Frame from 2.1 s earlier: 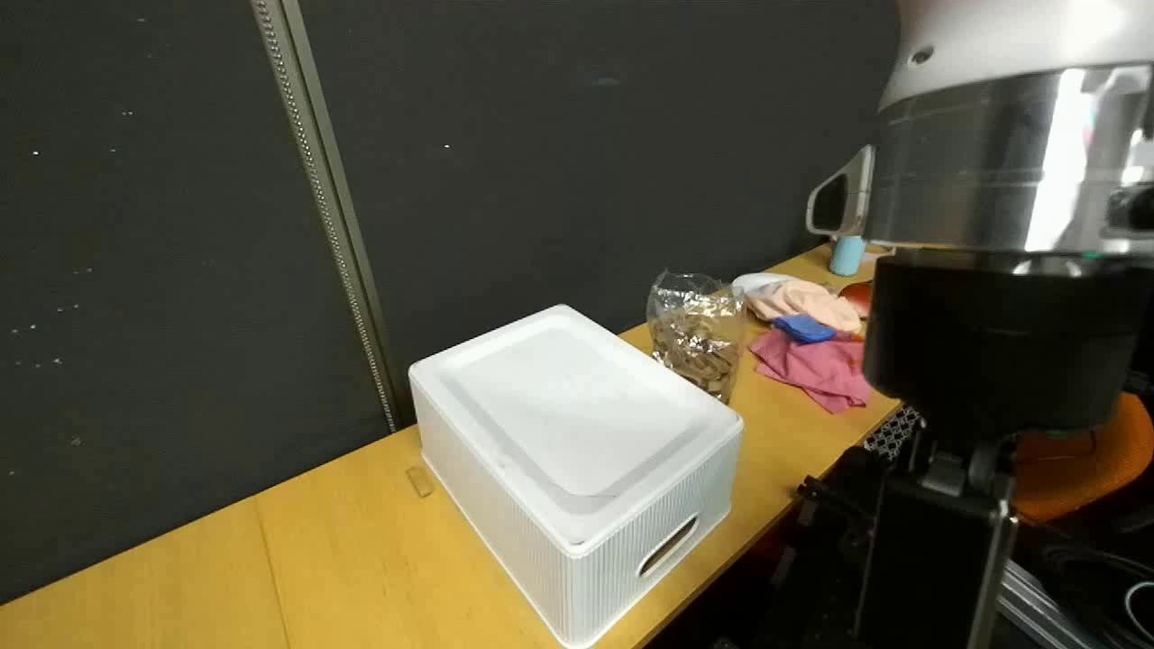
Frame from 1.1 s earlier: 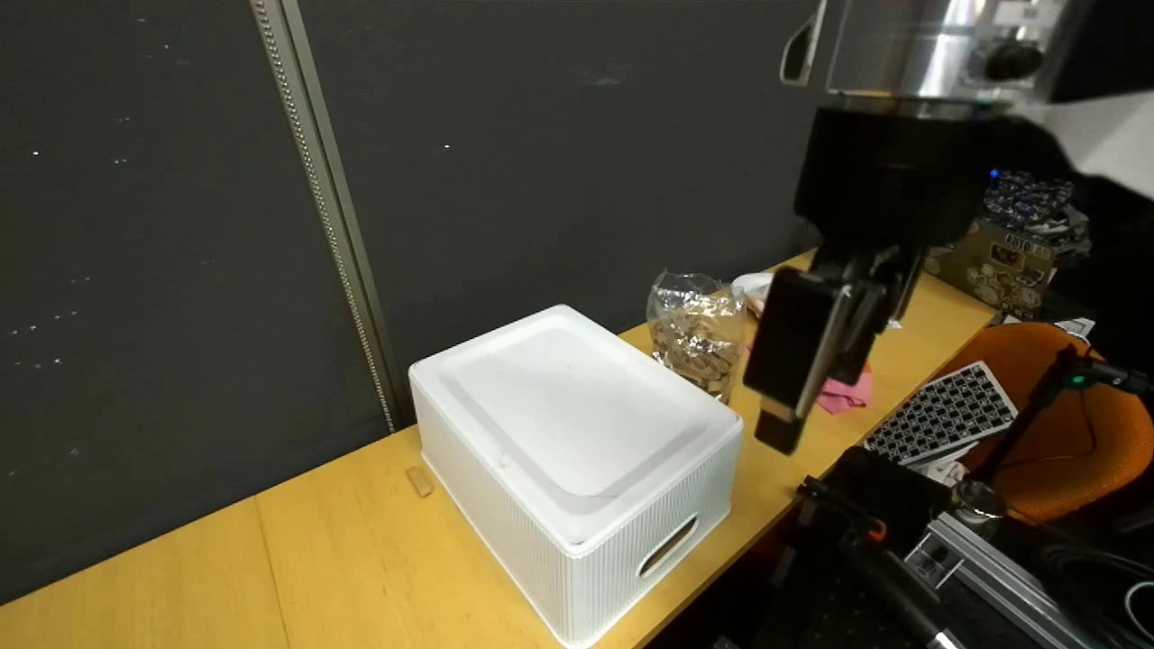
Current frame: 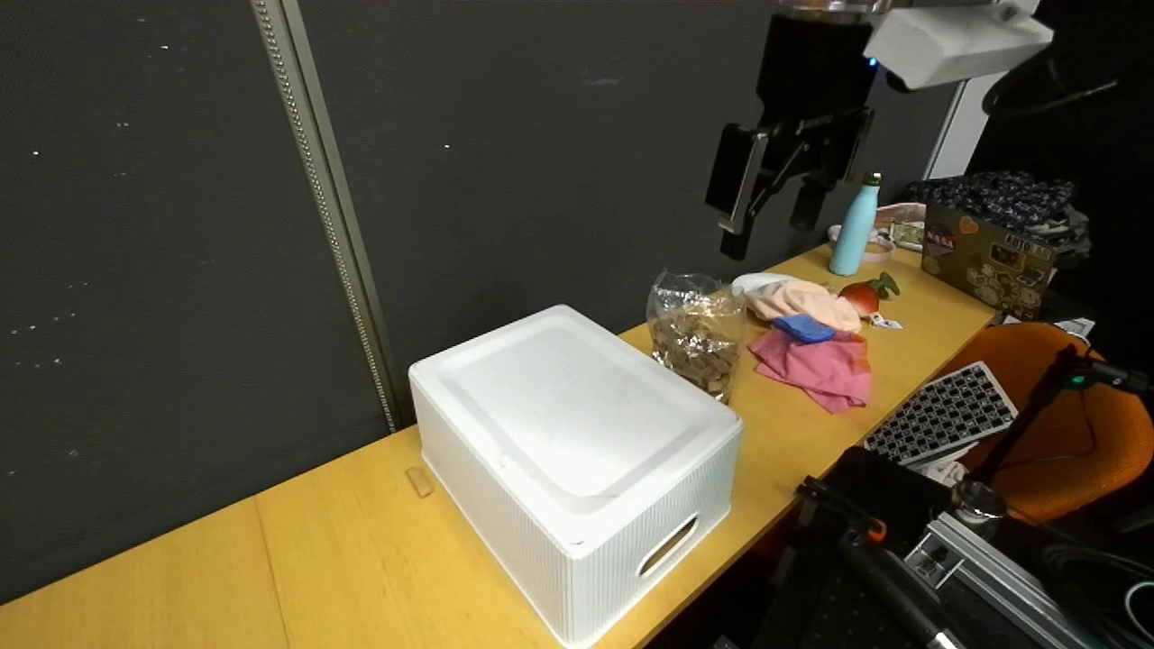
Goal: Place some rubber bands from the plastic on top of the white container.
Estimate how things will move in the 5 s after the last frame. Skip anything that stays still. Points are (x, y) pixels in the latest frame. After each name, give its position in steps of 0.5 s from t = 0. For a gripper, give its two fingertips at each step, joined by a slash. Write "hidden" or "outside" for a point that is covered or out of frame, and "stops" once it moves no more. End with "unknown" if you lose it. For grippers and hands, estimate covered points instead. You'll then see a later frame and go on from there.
gripper: (800, 227)/(736, 253) (796, 214)/(732, 238) (790, 206)/(730, 223) (768, 236)/(715, 246) (721, 271)/(695, 273) (693, 297)/(693, 297) (709, 313)/(708, 313) (715, 330)/(715, 330) (691, 330)/(690, 330) (663, 331)/(662, 331) (675, 320)/(674, 320)

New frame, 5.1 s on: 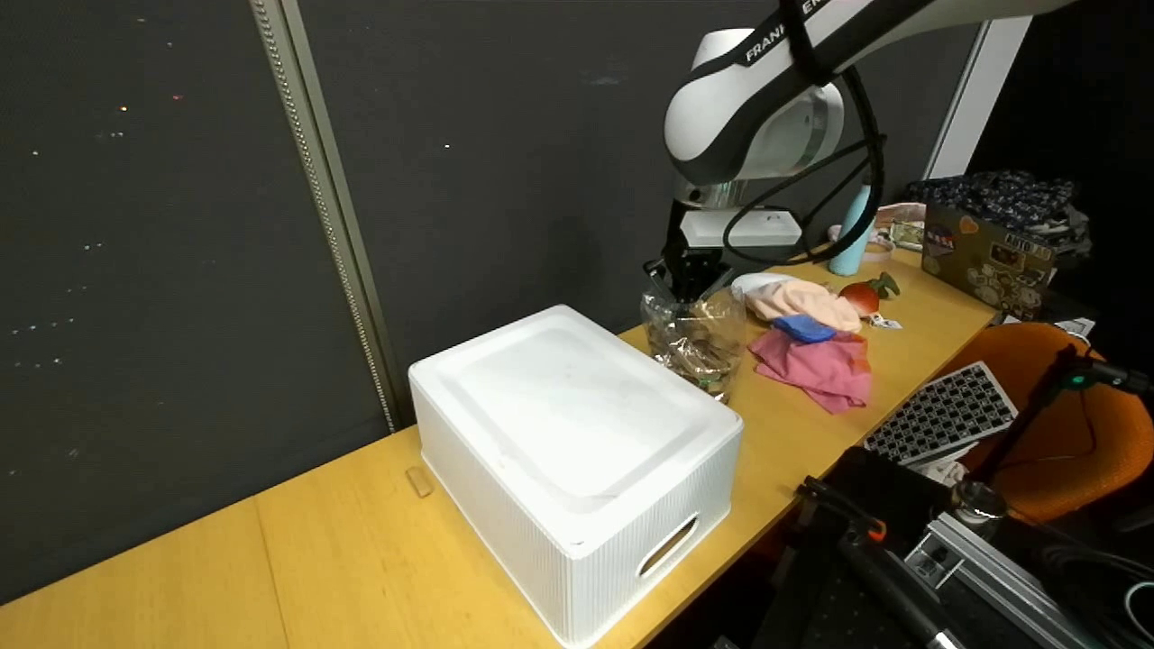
bunch of tan rubber bands: (691, 343) (691, 343) (691, 343) (691, 343) (690, 345) (689, 350) (688, 349) (688, 341) (687, 331) (684, 313) (670, 284)
gripper: (679, 322)/(679, 322) (696, 330)/(695, 330) (716, 321)/(688, 325) (717, 320)/(688, 325) (713, 328)/(662, 335) (701, 353)/(668, 358) (689, 353)/(683, 354) (687, 340)/(681, 341) (687, 323)/(681, 324) (684, 303)/(678, 303) (671, 274)/(665, 274)

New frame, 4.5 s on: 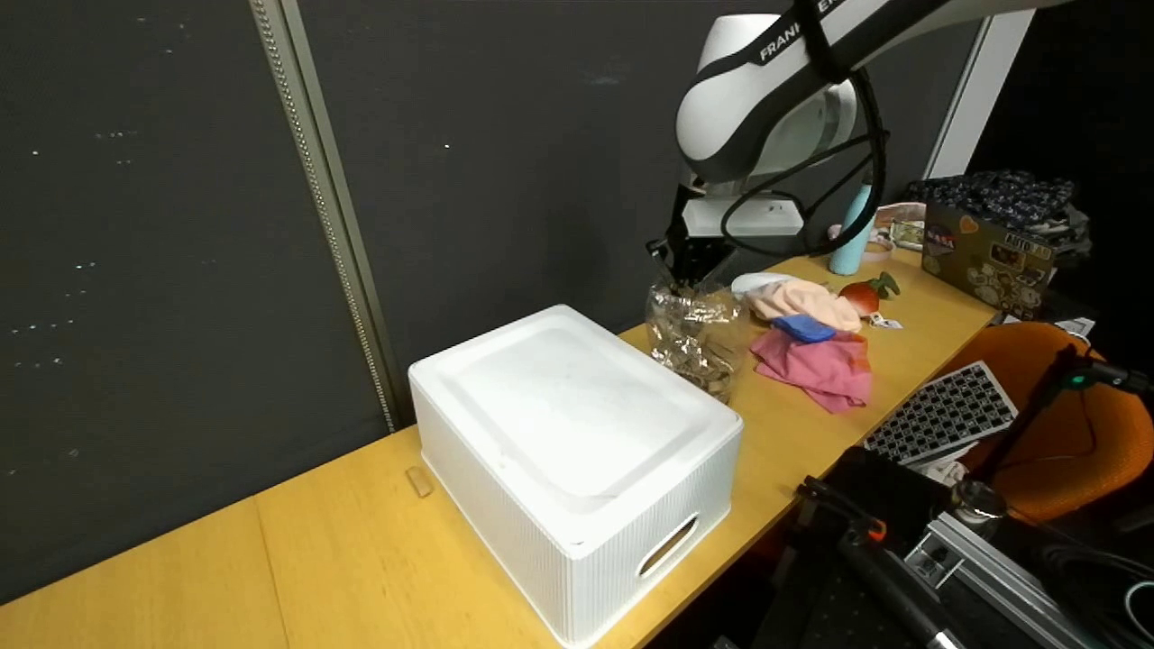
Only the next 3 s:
bunch of tan rubber bands: (683, 310) (669, 282) (650, 255) (606, 251) (573, 321) (567, 359) (559, 361)
gripper: (683, 301)/(677, 301) (671, 273)/(665, 273) (655, 250)/(648, 250) (609, 231)/(603, 232) (581, 316)/(574, 318) (567, 357)/(560, 360) (573, 353)/(539, 369)

